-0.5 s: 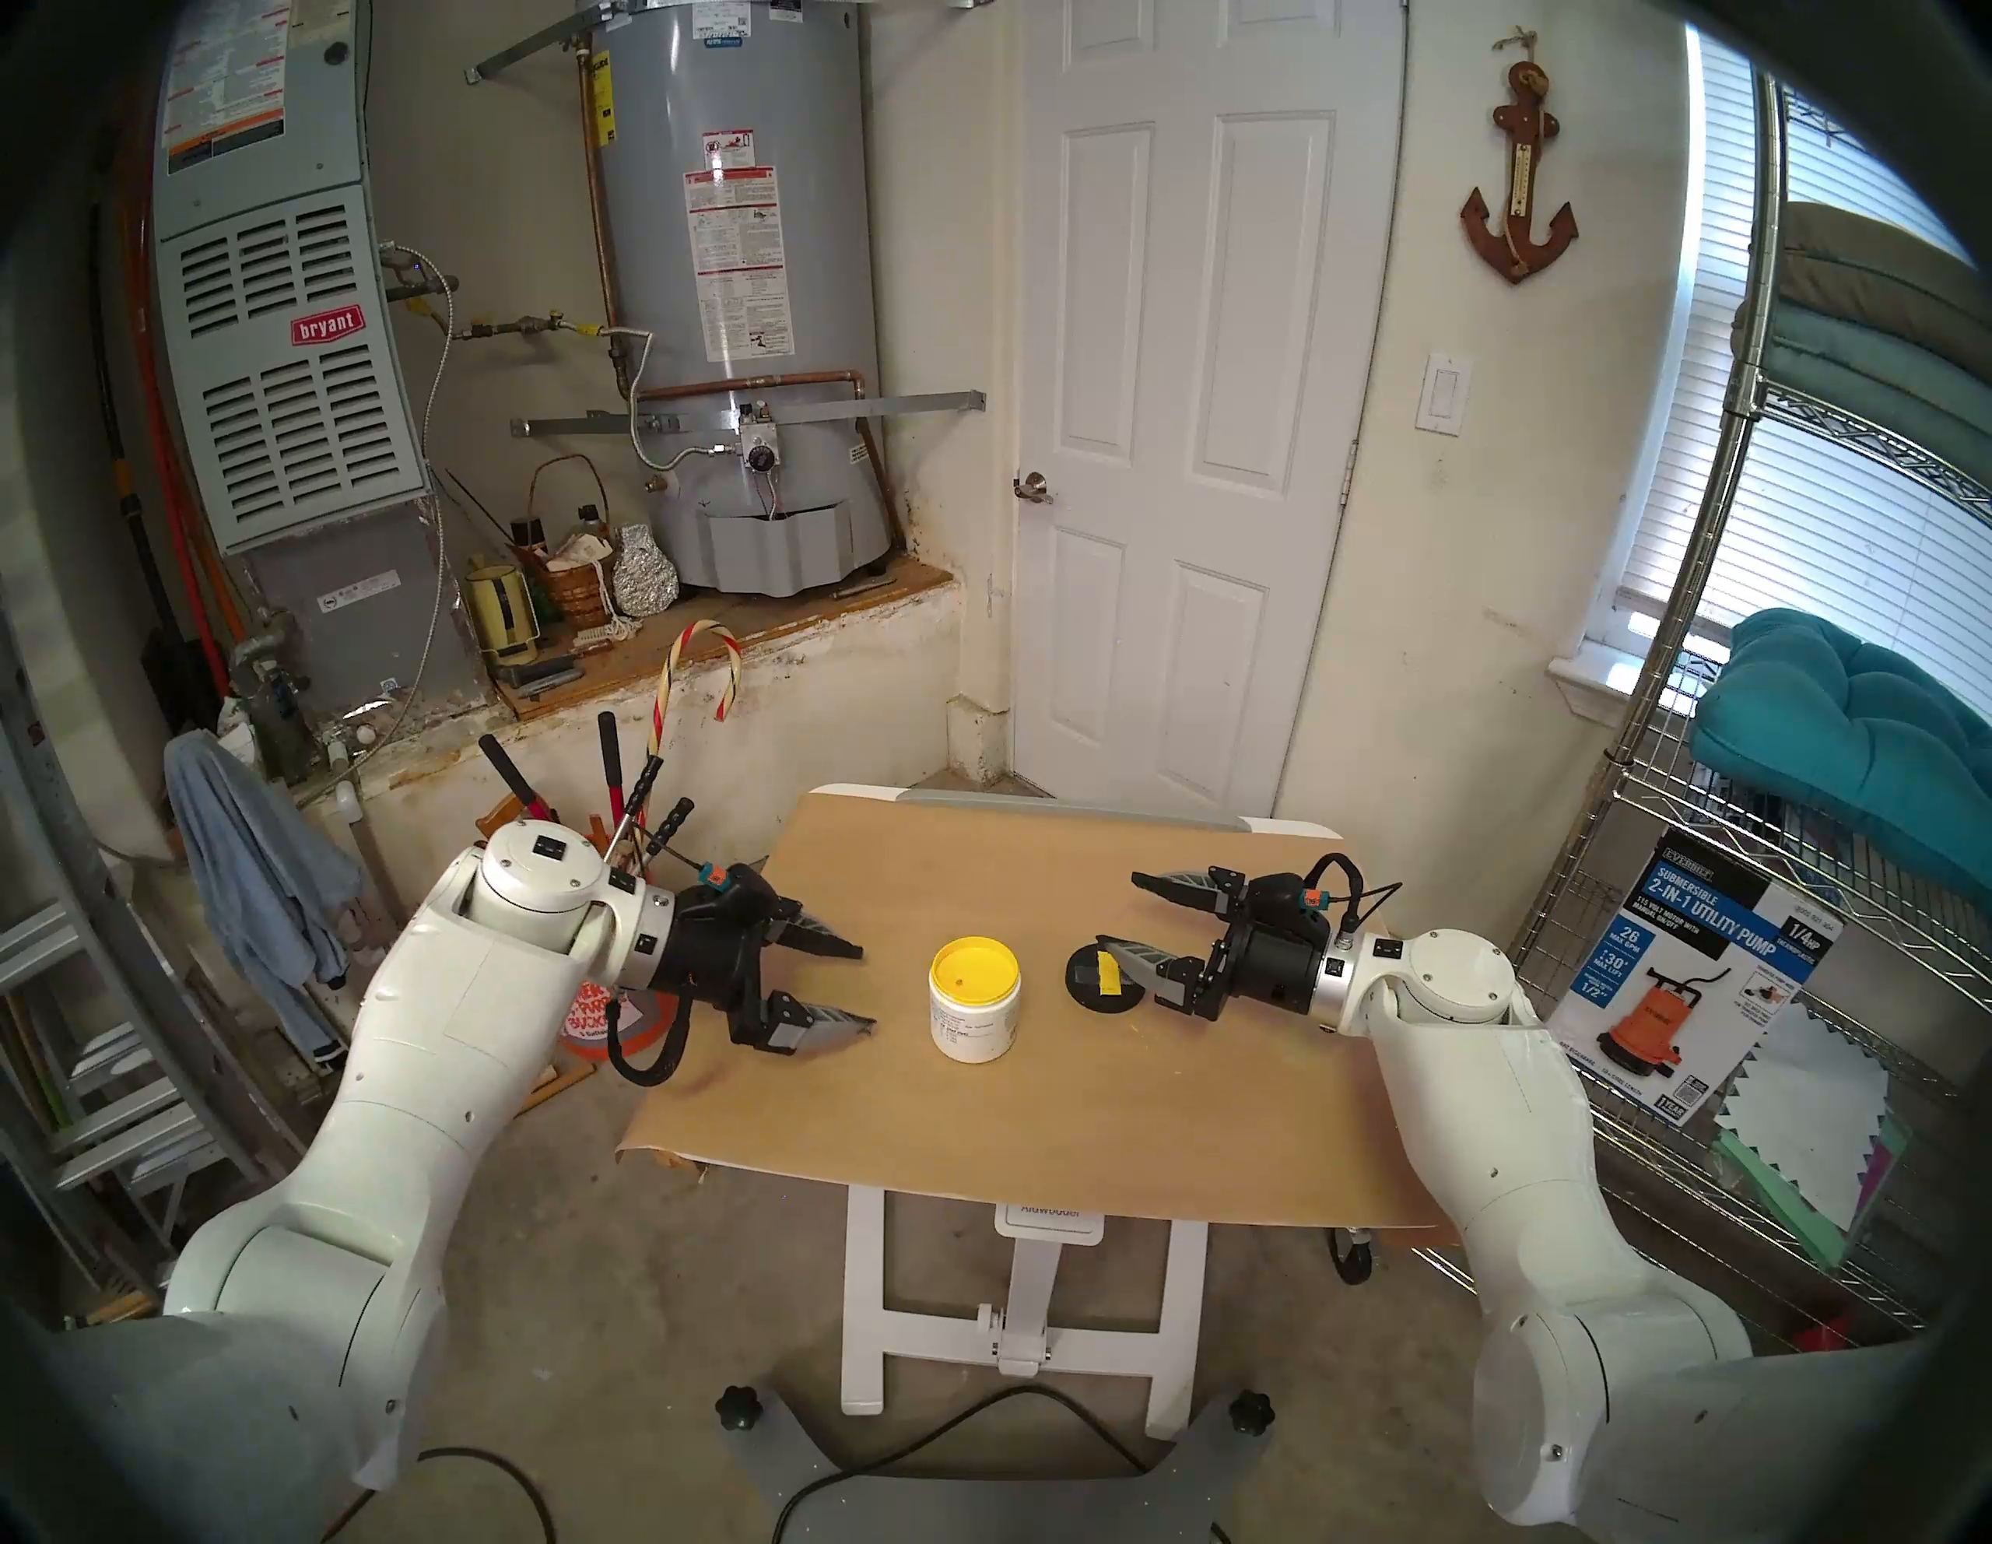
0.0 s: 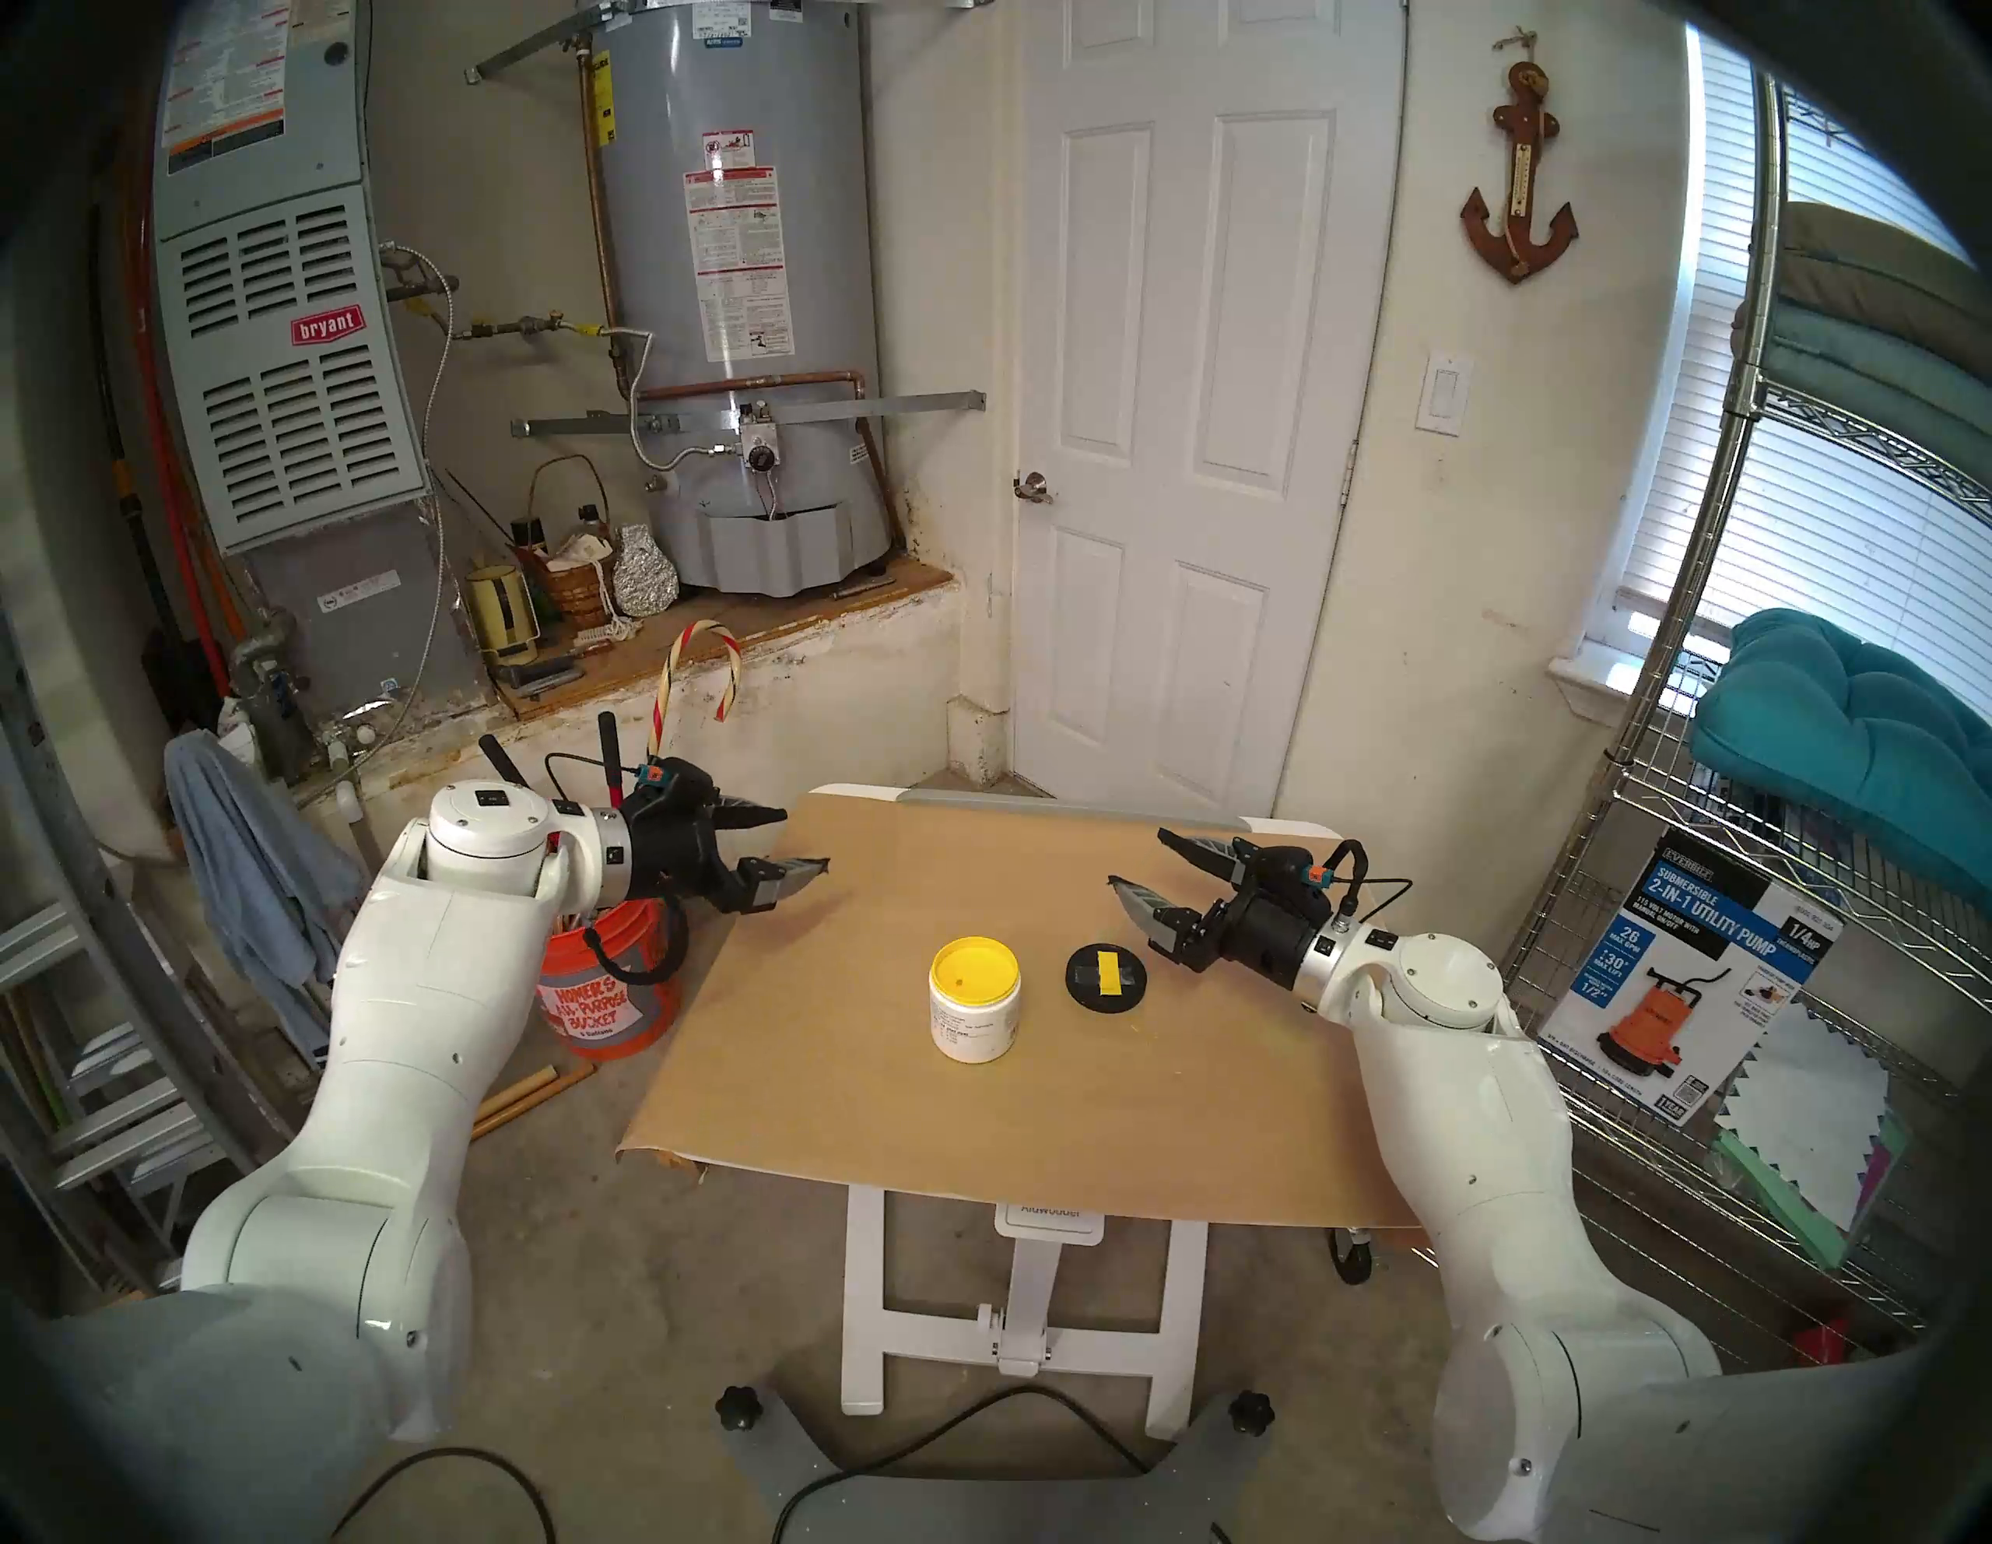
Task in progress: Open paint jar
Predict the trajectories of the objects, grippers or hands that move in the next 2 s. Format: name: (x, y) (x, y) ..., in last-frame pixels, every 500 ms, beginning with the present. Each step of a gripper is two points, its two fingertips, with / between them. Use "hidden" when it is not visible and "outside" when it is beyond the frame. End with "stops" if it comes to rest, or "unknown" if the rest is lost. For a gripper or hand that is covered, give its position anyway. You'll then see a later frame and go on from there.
robot's left gripper: (780, 812)/(821, 857) (795, 767)/(850, 795) (792, 743)/(858, 758) (763, 740)/(835, 750) (769, 736)/(843, 747)
robot's right gripper: (1161, 837)/(1113, 876) (1178, 807)/(1119, 827) (1210, 793)/(1141, 800) (1228, 798)/(1150, 802) (1250, 820)/(1168, 817)

